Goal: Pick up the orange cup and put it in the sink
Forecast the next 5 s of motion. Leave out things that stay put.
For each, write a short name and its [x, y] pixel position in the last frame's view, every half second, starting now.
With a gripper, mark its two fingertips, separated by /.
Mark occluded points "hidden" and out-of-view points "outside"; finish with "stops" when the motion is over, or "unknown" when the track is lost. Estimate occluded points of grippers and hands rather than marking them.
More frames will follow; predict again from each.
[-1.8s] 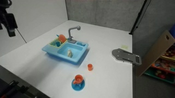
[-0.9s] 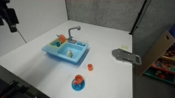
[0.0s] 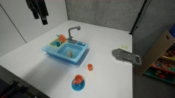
gripper: [45, 25]/[38, 20] [64, 31]/[55, 26] [73, 37]/[63, 32] [73, 37]/[64, 33] [79, 40]/[70, 35] [84, 47]/[75, 42] [90, 53]/[82, 47] [93, 58]/[85, 53] [95, 63]/[87, 58] [95, 66]/[87, 60] [94, 66]/[87, 60]

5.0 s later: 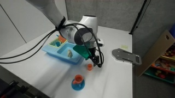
small orange cup: [90, 67] [90, 67] [90, 67] [90, 67] [90, 64] [91, 61] [91, 60] [90, 58] [89, 52] [83, 46] [76, 44]
gripper: [94, 66]/[87, 60] [94, 68]/[86, 62] [94, 69]/[87, 63] [93, 69]/[88, 66] [92, 68]/[89, 65] [94, 62]/[90, 59] [94, 61]/[90, 59] [93, 60]/[90, 58] [92, 53]/[88, 51] [85, 47]/[82, 46] [78, 45]/[74, 43]

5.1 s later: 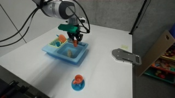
small orange cup: [75, 43] [71, 43] [68, 42] [67, 43] [66, 44] [66, 45] [66, 45] [66, 46] [66, 47] [67, 48] [67, 49]
gripper: [78, 44]/[74, 43] [73, 44]/[69, 43] [70, 43]/[66, 43] [70, 43]/[66, 43] [68, 44]/[64, 44] [67, 45]/[63, 45] [68, 46]/[64, 46] [69, 46]/[65, 47] [69, 46]/[65, 47] [69, 47]/[65, 48] [69, 49]/[65, 50]

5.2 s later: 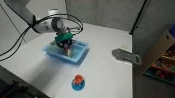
gripper: [69, 49]/[65, 50] [69, 49]/[66, 50] [71, 48]/[64, 50] [72, 47]/[63, 49] [72, 44]/[63, 46] [69, 44]/[60, 45] [65, 44]/[56, 43] [64, 44]/[55, 42] [64, 45]/[55, 43] [62, 46]/[53, 44] [58, 45]/[48, 43]

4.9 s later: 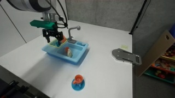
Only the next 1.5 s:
gripper: [59, 45]/[49, 43] [56, 41]/[45, 39] [52, 32]/[40, 30] [49, 20]/[37, 17]

